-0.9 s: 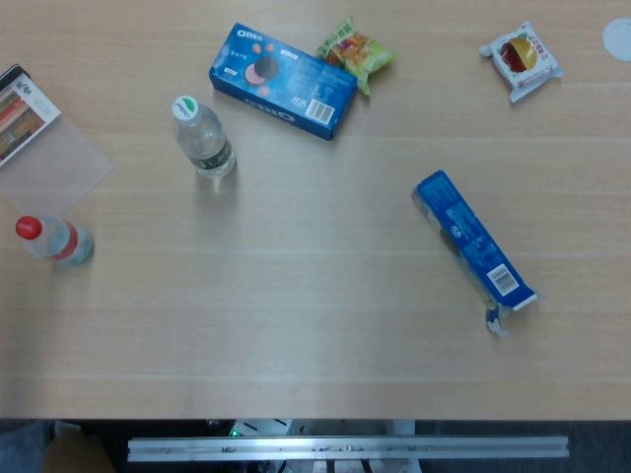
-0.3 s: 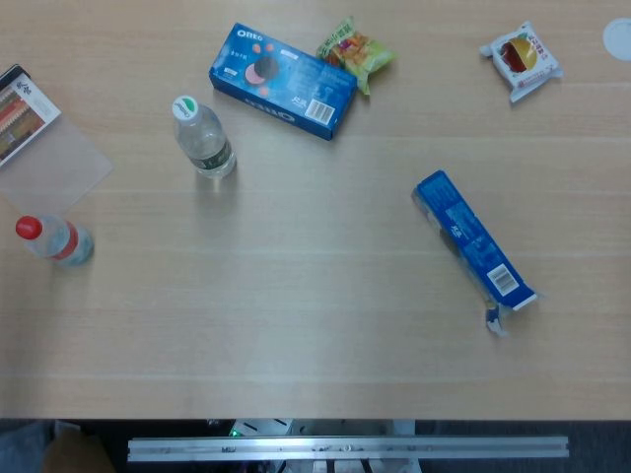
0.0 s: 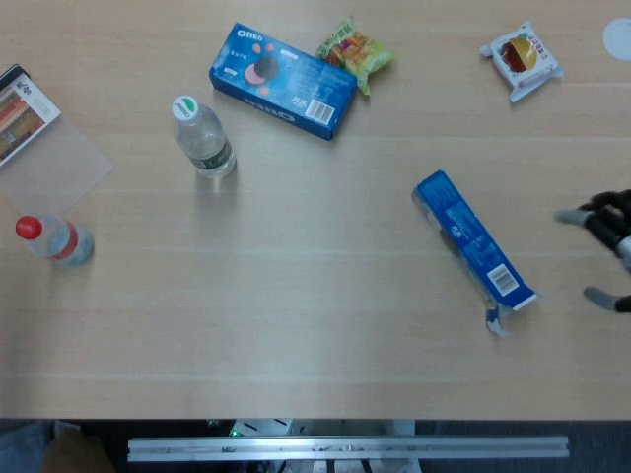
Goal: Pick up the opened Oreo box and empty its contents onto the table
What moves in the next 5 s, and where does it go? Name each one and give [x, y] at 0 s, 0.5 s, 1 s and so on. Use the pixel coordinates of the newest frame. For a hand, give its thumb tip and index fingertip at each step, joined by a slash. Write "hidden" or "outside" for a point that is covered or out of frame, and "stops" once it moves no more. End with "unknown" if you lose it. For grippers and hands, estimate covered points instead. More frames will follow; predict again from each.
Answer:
opened long blue Oreo box: [473, 242] [473, 242] [473, 242] [479, 224] [491, 203] [491, 203] [491, 203] [491, 203] [483, 209] [431, 203] [372, 196]
five-fingered robot hand: [587, 293]/[557, 216] [503, 363]/[442, 308] [520, 364]/[459, 312] [539, 320]/[489, 263] [555, 270]/[512, 206] [527, 236]/[482, 170] [481, 229]/[442, 158] [463, 221]/[432, 159] [447, 226]/[423, 184] [398, 228]/[379, 181] [363, 221]/[337, 164]

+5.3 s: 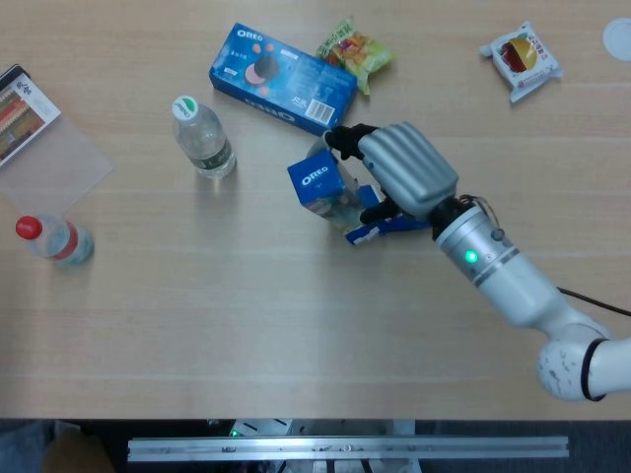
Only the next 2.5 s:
opened long blue Oreo box: [336, 191] [355, 172] [413, 179] [456, 194] [481, 190] [480, 197]
small blue Oreo packet: [402, 217] [414, 212] [408, 211] [415, 229] [419, 236] [419, 236]
five-fingered robot hand: [342, 217]/[312, 154] [371, 198]/[338, 133] [449, 205]/[421, 160] [512, 214]/[485, 171] [563, 215]/[530, 135] [605, 210]/[586, 114]

